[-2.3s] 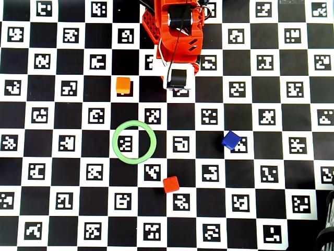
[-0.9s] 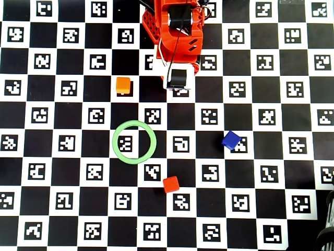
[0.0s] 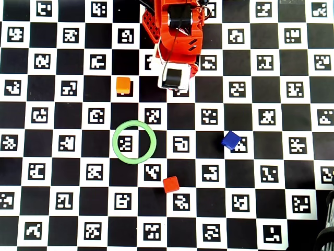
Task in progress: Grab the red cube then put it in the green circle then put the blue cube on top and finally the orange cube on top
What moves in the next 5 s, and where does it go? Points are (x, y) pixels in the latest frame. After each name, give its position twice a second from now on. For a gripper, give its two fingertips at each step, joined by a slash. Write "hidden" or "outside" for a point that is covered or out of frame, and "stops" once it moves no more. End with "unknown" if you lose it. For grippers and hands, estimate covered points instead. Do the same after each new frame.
red robot gripper: (178, 76)/(175, 75) (178, 83)/(175, 79) (180, 111)/(176, 100) (181, 160)/(179, 134) (181, 200)/(181, 161) (178, 206)/(177, 169) (176, 209)/(175, 173) (174, 210)/(173, 174) (174, 211)/(173, 175) (176, 214)/(172, 176) (180, 216)/(171, 176)

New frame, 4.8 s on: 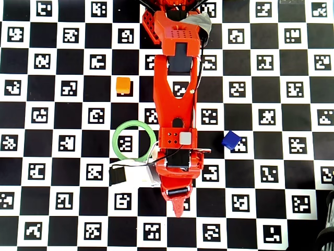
red robot gripper: (178, 216)/(172, 176) (181, 214)/(171, 177) (181, 214)/(171, 177) (174, 192)/(170, 177) (175, 188)/(171, 173) (158, 159)/(157, 143) (140, 139)/(141, 123) (142, 145)/(142, 129) (138, 147)/(138, 132) (134, 150)/(135, 134) (134, 151)/(135, 136)

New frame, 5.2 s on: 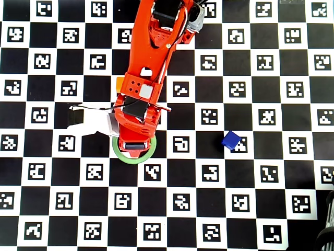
red robot gripper: (135, 152)/(135, 137) (135, 150)/(135, 134) (135, 149)/(135, 134) (135, 149)/(135, 134) (135, 150)/(135, 133) (134, 166)/(136, 132) (128, 164)/(134, 129) (180, 163)/(185, 129) (232, 163)/(237, 129) (245, 159)/(250, 128) (234, 160)/(239, 129)

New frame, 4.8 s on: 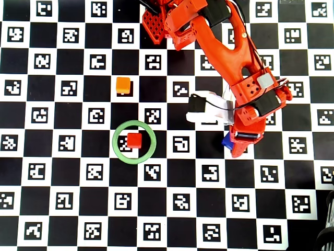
red robot gripper: (235, 156)/(241, 127) (233, 165)/(237, 132) (231, 169)/(236, 134) (228, 172)/(235, 134) (225, 172)/(235, 134) (221, 171)/(235, 134) (218, 170)/(235, 134) (223, 160)/(234, 133) (228, 150)/(234, 131) (212, 145)/(215, 130) (182, 144)/(184, 129)

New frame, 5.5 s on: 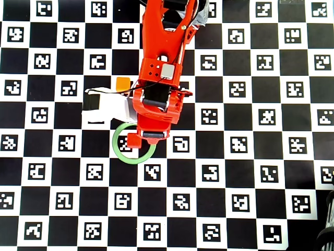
red robot gripper: (153, 143)/(154, 128) (146, 146)/(147, 131) (139, 150)/(140, 134) (131, 153)/(133, 137) (127, 155)/(129, 139) (130, 155)/(132, 139) (134, 152)/(135, 137) (137, 151)/(138, 135) (136, 150)/(137, 134) stops

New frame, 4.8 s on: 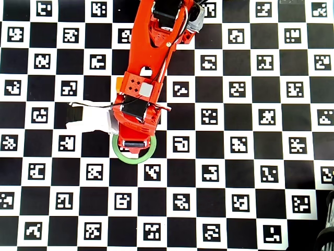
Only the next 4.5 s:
red robot gripper: (135, 148)/(135, 132) (135, 148)/(135, 132) (135, 154)/(135, 132) (136, 160)/(135, 131) (136, 159)/(137, 125) (127, 144)/(131, 108) (121, 126)/(124, 92) (115, 108)/(117, 76) (117, 108)/(120, 76) (119, 109)/(123, 76)

